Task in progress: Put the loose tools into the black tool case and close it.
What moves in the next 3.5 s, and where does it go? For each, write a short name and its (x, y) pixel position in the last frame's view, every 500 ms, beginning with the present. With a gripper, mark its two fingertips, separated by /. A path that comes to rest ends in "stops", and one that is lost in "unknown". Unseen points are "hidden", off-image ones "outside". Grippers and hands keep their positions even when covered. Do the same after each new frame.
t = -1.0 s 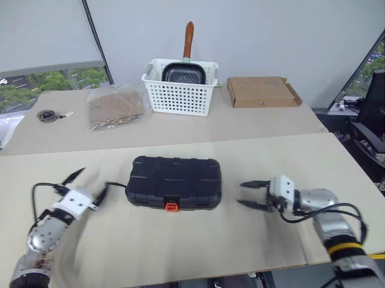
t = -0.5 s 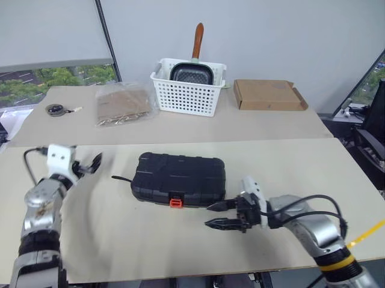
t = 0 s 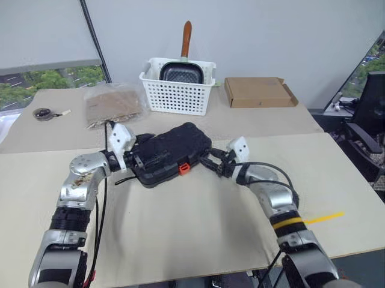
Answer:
left gripper: (155, 135)/(170, 153) (167, 137)/(180, 154) (167, 135)/(182, 149) (168, 134)/(183, 148) (169, 135)/(185, 148) (168, 137)/(183, 151) (158, 144)/(173, 160) (148, 151)/(162, 170)
right gripper: (206, 149)/(199, 158) (207, 156)/(195, 166) (197, 169)/(185, 179) (193, 168)/(186, 174) (198, 165)/(189, 172) (206, 164)/(194, 174) (219, 163)/(206, 174) (231, 163)/(218, 175)

